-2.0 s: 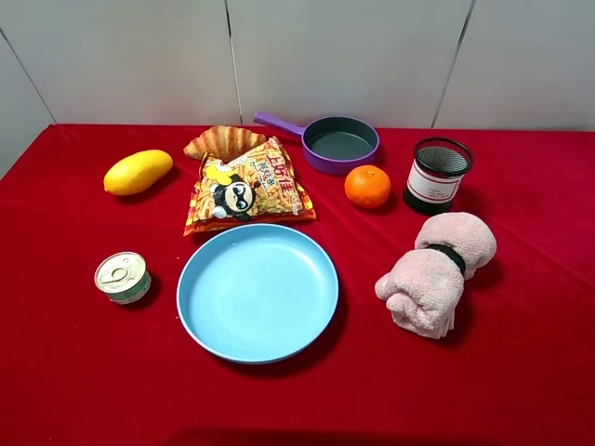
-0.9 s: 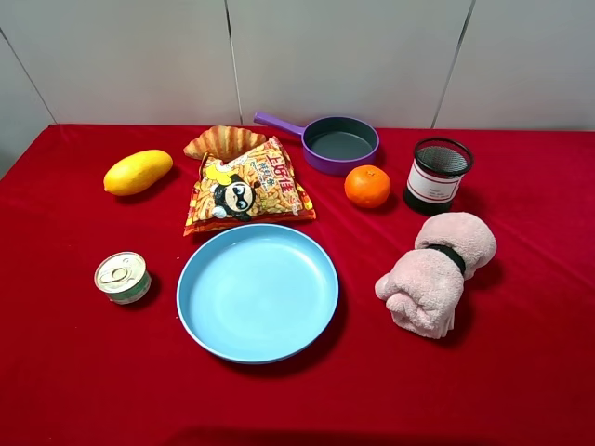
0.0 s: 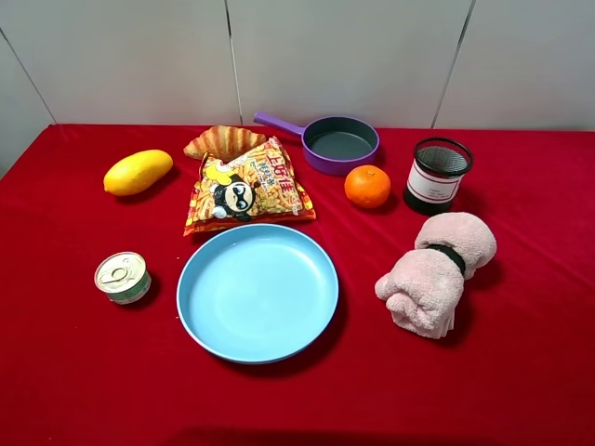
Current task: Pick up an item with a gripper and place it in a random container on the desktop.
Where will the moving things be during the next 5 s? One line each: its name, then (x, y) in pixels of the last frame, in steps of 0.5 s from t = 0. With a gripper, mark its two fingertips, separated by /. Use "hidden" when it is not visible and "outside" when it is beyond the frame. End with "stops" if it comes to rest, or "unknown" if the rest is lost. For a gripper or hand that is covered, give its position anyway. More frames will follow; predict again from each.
black robot gripper: outside outside outside outside outside outside outside (499, 156)/(497, 139) (416, 151)/(414, 133) (346, 129)/(346, 109) (296, 123)/(301, 102)

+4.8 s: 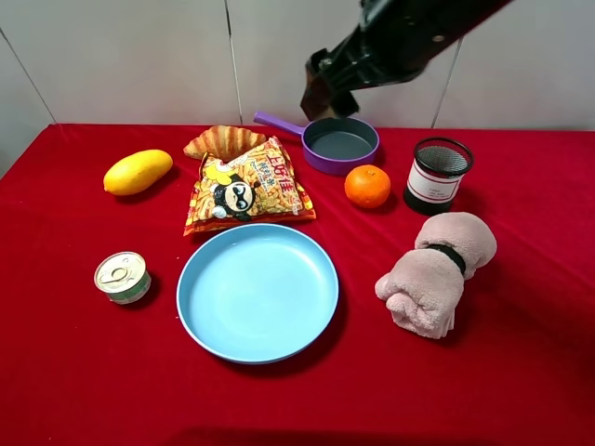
black robot gripper: (310, 117)/(311, 96) (282, 129)/(291, 109) (254, 140)/(271, 123) (240, 154)/(264, 133) (226, 167)/(257, 144) (221, 183)/(257, 156) (228, 199)/(261, 169) (229, 203)/(262, 173) (228, 207)/(262, 177) (228, 210)/(261, 180) (229, 207)/(257, 182)

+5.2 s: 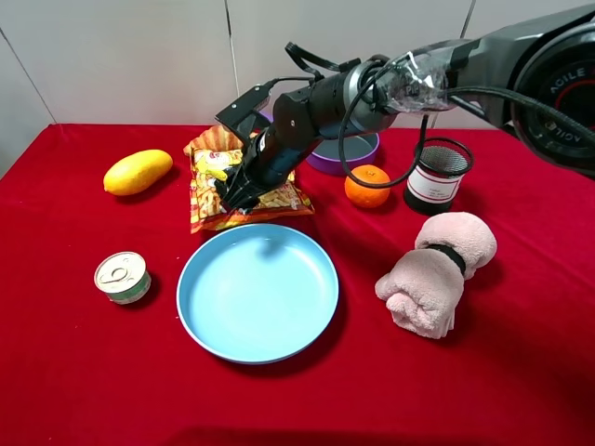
yellow and orange snack bag: (245, 185) (244, 180) (244, 180) (244, 179) (244, 180) (237, 179) (223, 170) (233, 183) (255, 216) (262, 246) (257, 266)
black robot gripper: (231, 203)/(253, 183) (231, 195)/(239, 187) (232, 194)/(239, 188) (232, 193)/(239, 187) (232, 192)/(240, 186) (223, 189)/(231, 183) (209, 182)/(217, 175) (217, 196)/(225, 190) (239, 233)/(246, 226) (246, 266)/(254, 259) (241, 287)/(248, 281)

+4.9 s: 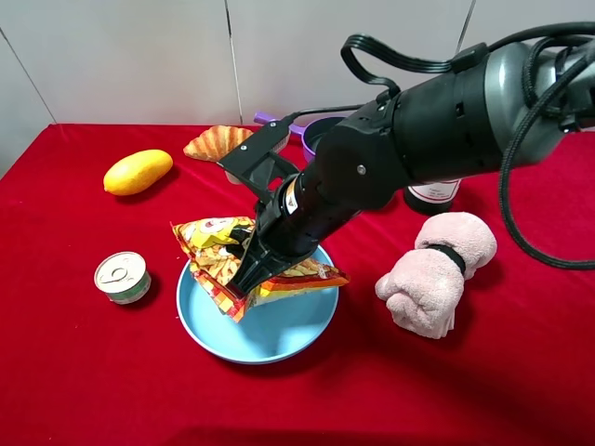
yellow and orange snack bag: (255, 263) (262, 275) (263, 278) (263, 280) stops
black robot gripper: (239, 284)/(246, 278) (246, 296)/(254, 289) (248, 300)/(255, 293) (245, 300)/(260, 287) (241, 299)/(267, 275) (243, 295)/(279, 263) (274, 283)/(309, 251) (315, 280)/(352, 245) (397, 308)/(441, 269) (480, 335)/(531, 293) (519, 360)/(567, 339)

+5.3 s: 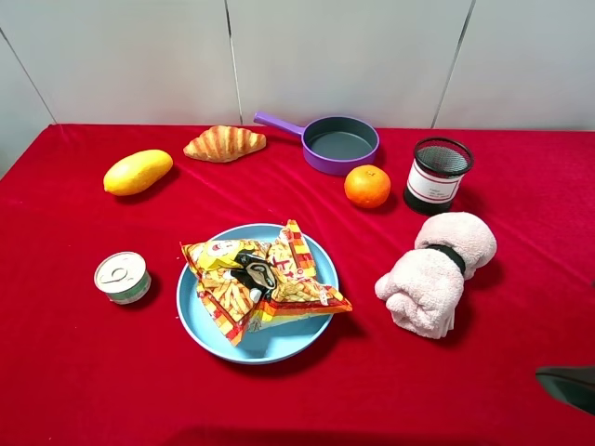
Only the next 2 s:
black robot gripper: (537, 374)/(581, 372) (565, 357)/(593, 372) outside outside outside

